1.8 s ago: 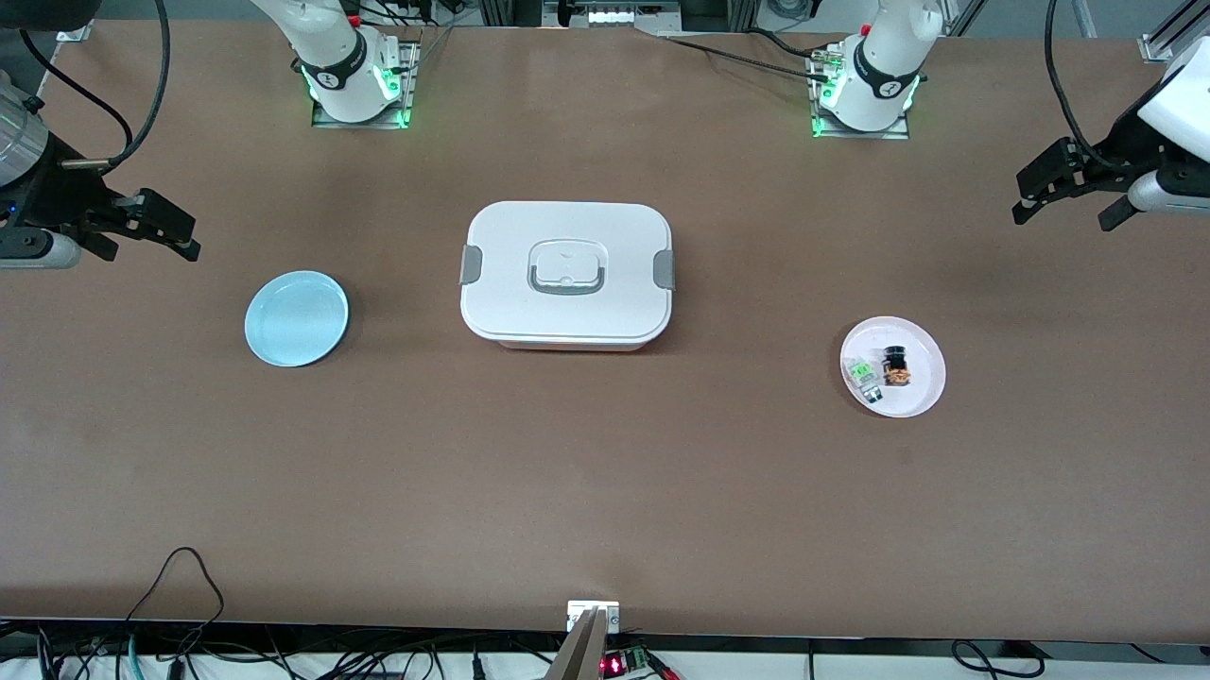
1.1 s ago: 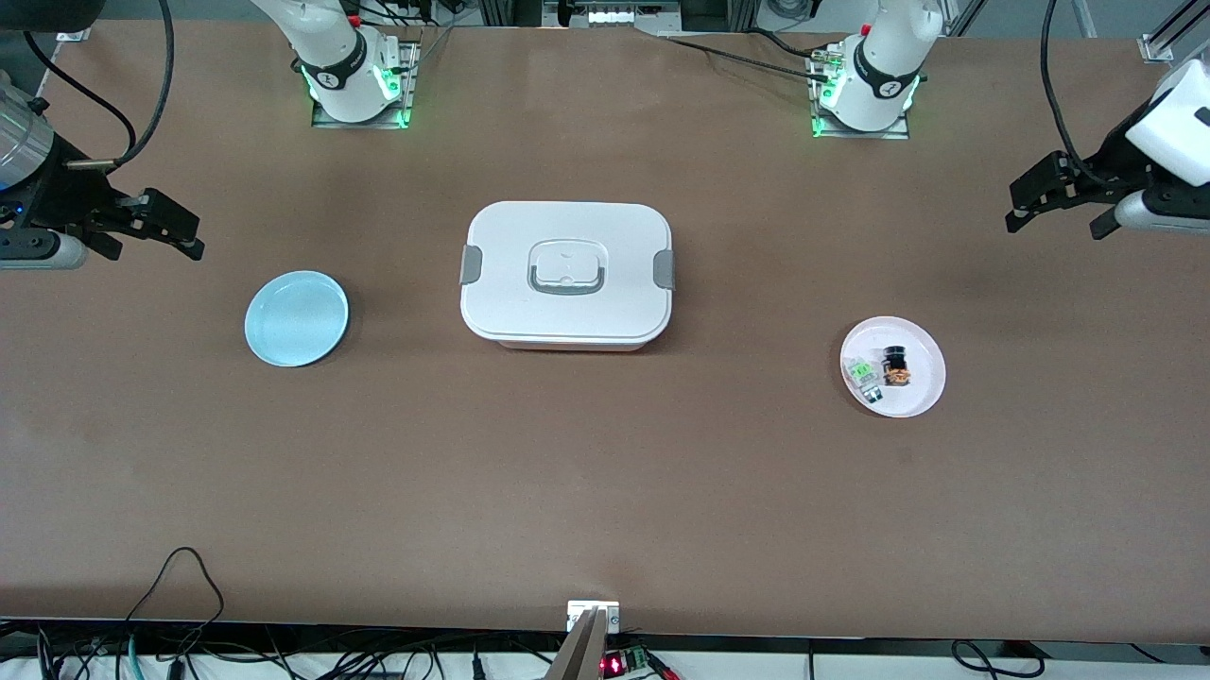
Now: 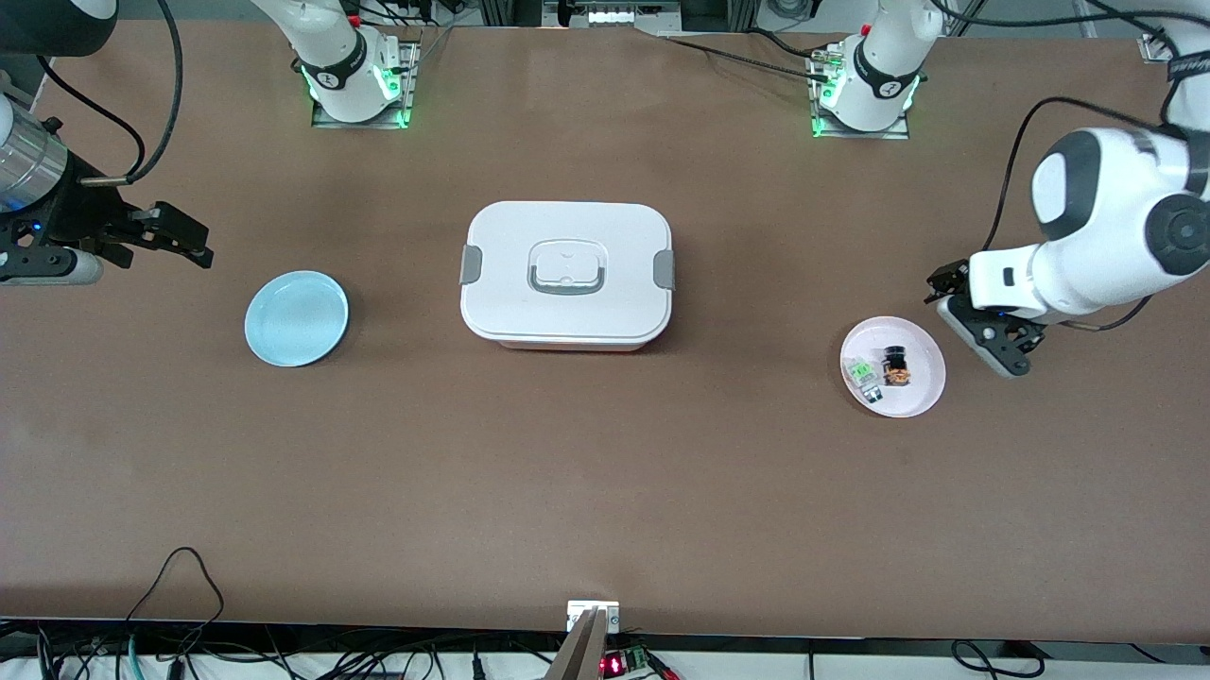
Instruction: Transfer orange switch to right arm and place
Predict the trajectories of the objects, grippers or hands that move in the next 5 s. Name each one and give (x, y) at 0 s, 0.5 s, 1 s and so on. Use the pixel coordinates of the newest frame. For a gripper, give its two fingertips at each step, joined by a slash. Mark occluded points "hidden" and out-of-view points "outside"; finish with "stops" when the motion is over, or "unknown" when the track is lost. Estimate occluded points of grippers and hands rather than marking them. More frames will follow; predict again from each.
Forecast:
orange and black switch: (896, 365) (896, 365) (896, 365) (896, 365) (895, 366) (894, 366) (826, 341) (753, 286) (649, 215) (534, 179) (493, 176)
robot's left gripper: (929, 301)/(971, 345) (908, 320)/(926, 369) (897, 335)/(910, 382) (894, 339)/(906, 385) (892, 346)/(901, 384) (892, 352)/(904, 387) (830, 325)/(844, 364) (747, 261)/(751, 309) (644, 180)/(636, 235) (534, 153)/(531, 211) (492, 148)/(492, 206)
robot's right gripper: (135, 257)/(208, 258) (136, 257)/(208, 258) (136, 257)/(209, 257) (137, 256)/(210, 257) (138, 255)/(211, 256) (204, 244)/(264, 240) (288, 247)/(308, 234) (332, 264)/(318, 249) (391, 257)/(369, 244) (440, 240)/(426, 223) (488, 208)/(481, 192)

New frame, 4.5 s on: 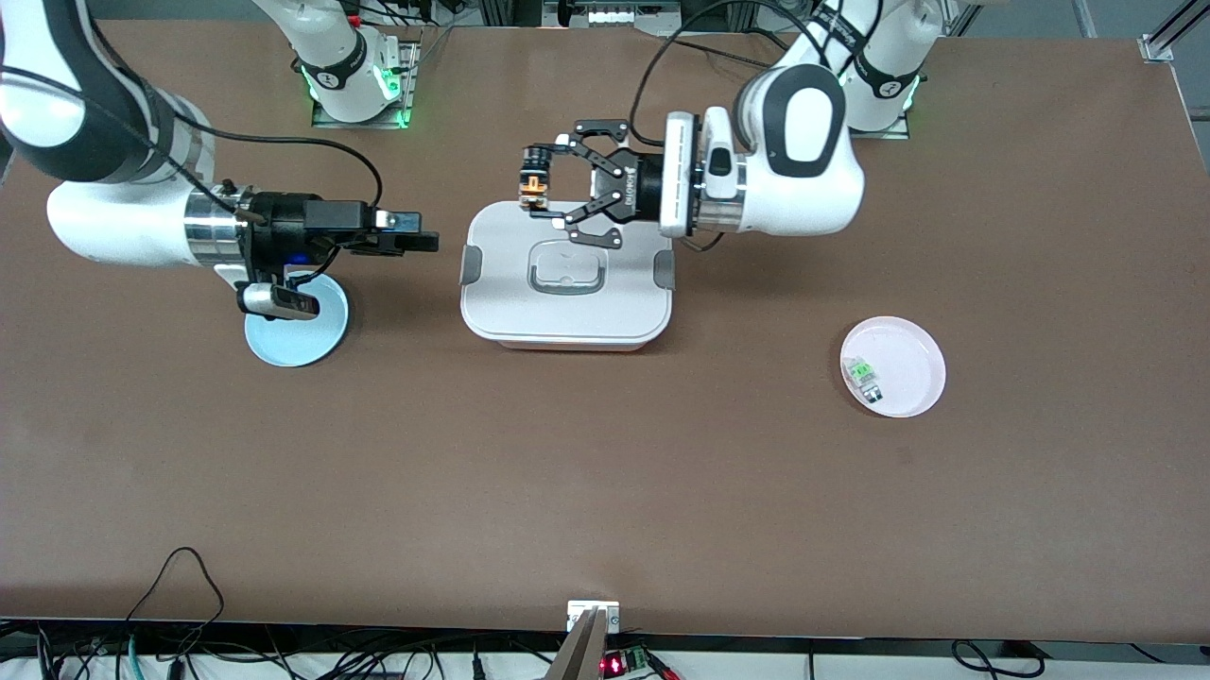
orange and black switch: (535, 179) (493, 176) (492, 175) (491, 174) (489, 174) (487, 174) (465, 172) (357, 237) (289, 287) (281, 314) (289, 321)
robot's left gripper: (536, 153)/(534, 211) (493, 148)/(493, 206) (488, 151)/(489, 209) (488, 151)/(489, 209) (487, 151)/(488, 209) (500, 149)/(502, 227) (606, 220)/(624, 301) (811, 310)/(851, 383) (905, 364)/(964, 419) (958, 374)/(1024, 423) (999, 354)/(1070, 398)
robot's right gripper: (439, 239)/(424, 223) (488, 209)/(480, 192) (506, 197)/(499, 184) (512, 193)/(509, 188) (512, 192)/(509, 189) (512, 192)/(509, 188) (484, 195)/(490, 186) (341, 248)/(357, 228) (281, 309)/(290, 286) (281, 328)/(286, 308) (296, 332)/(301, 312)

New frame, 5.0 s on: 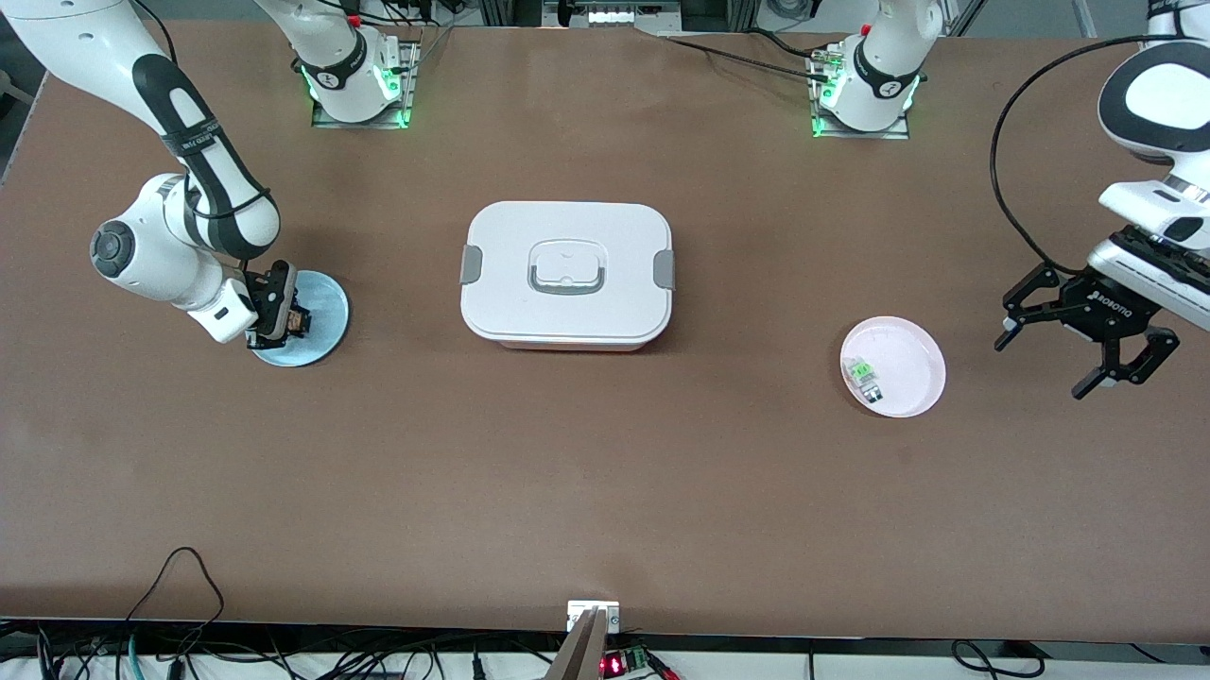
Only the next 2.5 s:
robot's left gripper: (999, 352)/(1071, 395) (1012, 302)/(1086, 334) (1005, 229)/(1081, 236) (986, 205)/(1068, 200) (989, 231)/(1068, 224) (987, 232)/(1067, 226)
robot's right gripper: (296, 332)/(301, 312) (276, 347)/(294, 300) (241, 321)/(284, 282) (210, 259)/(270, 231) (130, 210)/(203, 196) (118, 203)/(194, 197)

